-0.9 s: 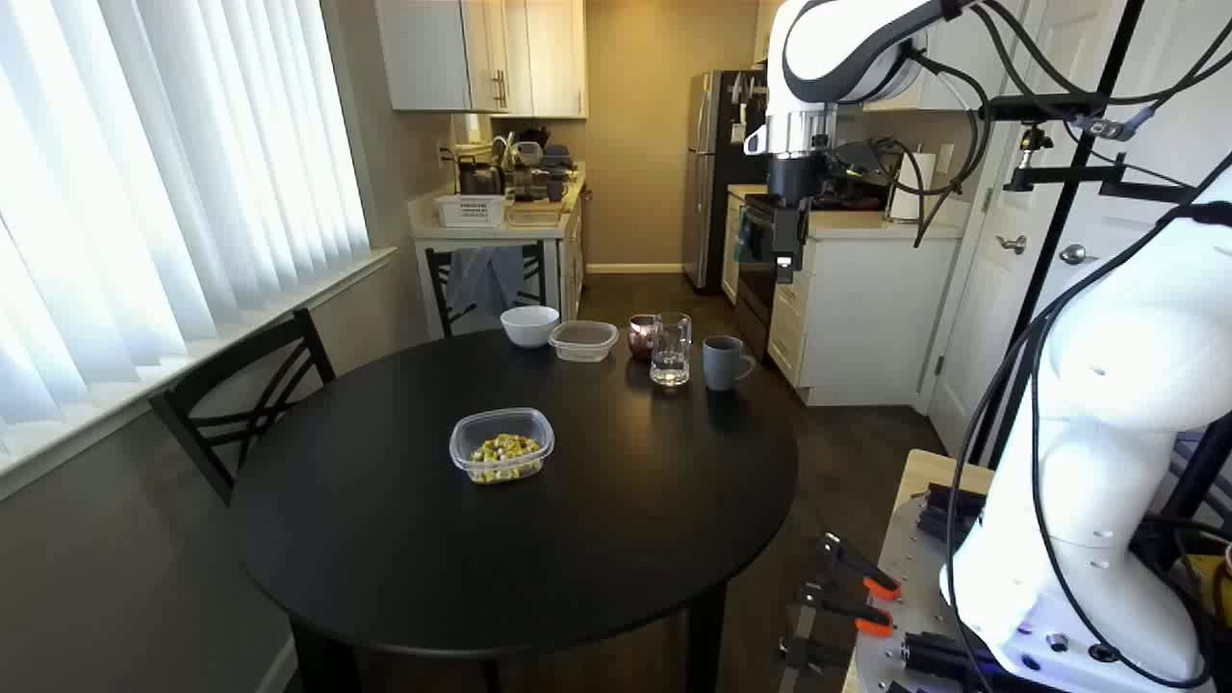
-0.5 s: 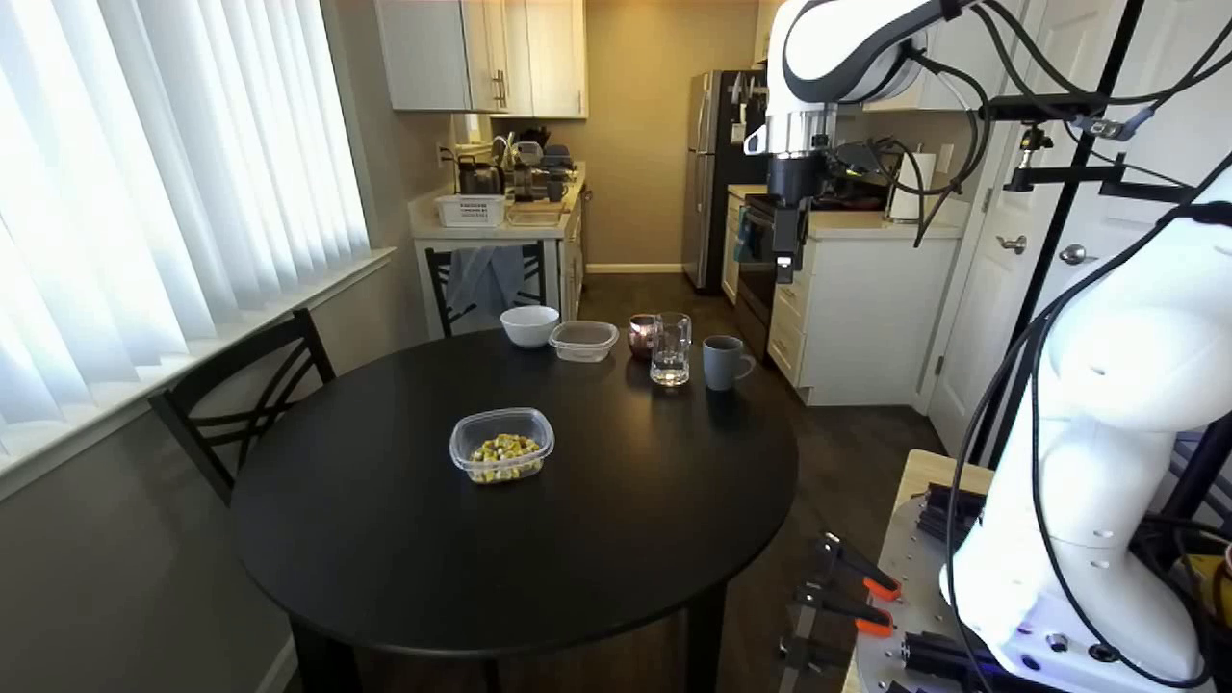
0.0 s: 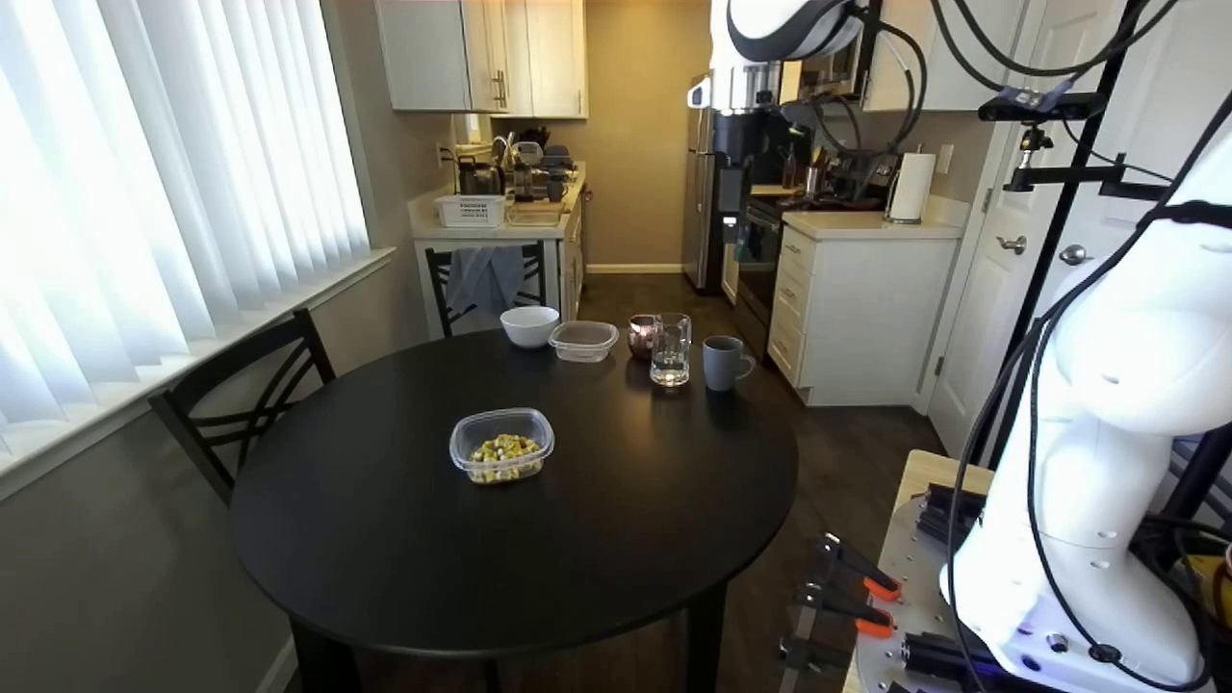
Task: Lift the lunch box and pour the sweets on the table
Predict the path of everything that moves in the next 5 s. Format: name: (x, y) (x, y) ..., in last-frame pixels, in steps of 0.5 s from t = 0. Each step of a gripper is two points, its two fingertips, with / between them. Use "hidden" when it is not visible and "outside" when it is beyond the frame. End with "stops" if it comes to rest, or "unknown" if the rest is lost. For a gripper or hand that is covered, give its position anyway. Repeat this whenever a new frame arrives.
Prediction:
gripper: (739, 227)/(731, 242) (666, 207)/(656, 229) (666, 210)/(658, 235) (656, 212)/(644, 234) (589, 264)/(552, 282) (558, 350)/(508, 360) (569, 375)/(518, 390) (580, 370)/(531, 386) (552, 387)/(500, 395) (546, 415)/(496, 419) (560, 412)/(512, 416)

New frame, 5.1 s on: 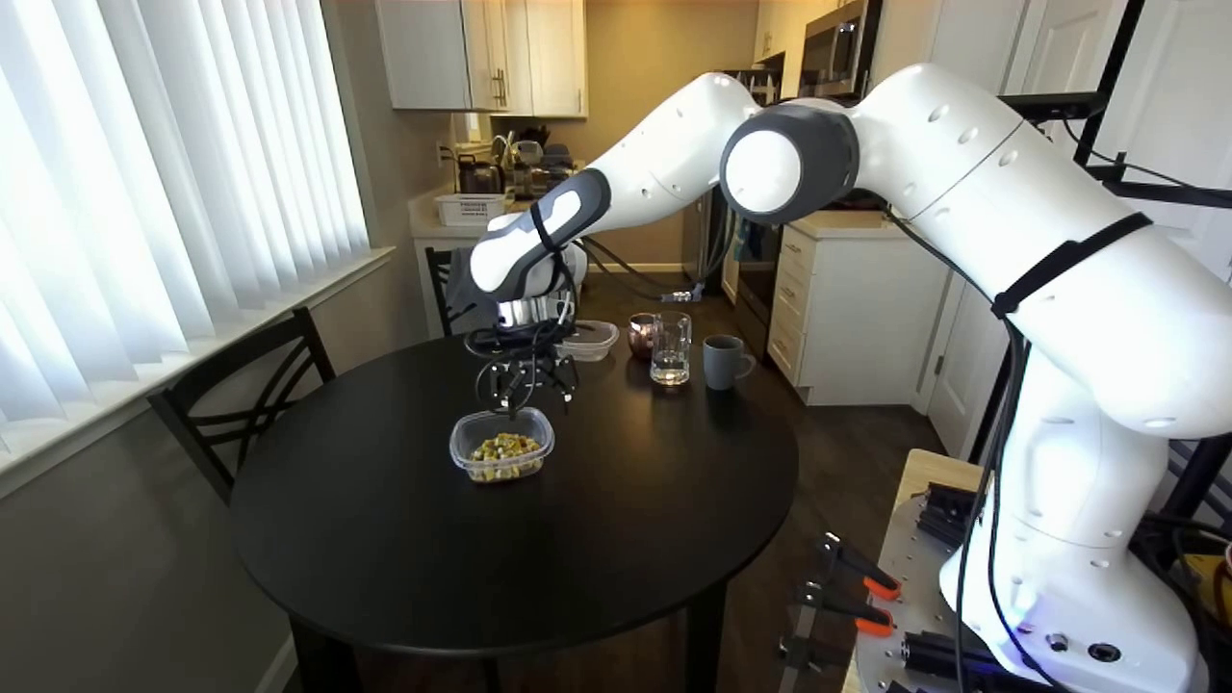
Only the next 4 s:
clear plastic lunch box: (502, 445) (505, 445) (508, 445) (523, 420) (539, 395) (568, 362) (601, 360) (615, 362) (624, 364)
gold-wrapped sweets: (504, 456) (506, 456) (510, 456) (527, 428) (545, 400) (571, 367) (591, 381) (591, 423) (591, 449)
gripper: (564, 415)/(517, 420) (580, 434)/(544, 440) (563, 446)/(549, 449) (551, 423)/(549, 423) (571, 378)/(568, 379) (591, 333)/(588, 335) (613, 331)/(611, 332) (632, 346)/(631, 347) (628, 341)/(627, 342)

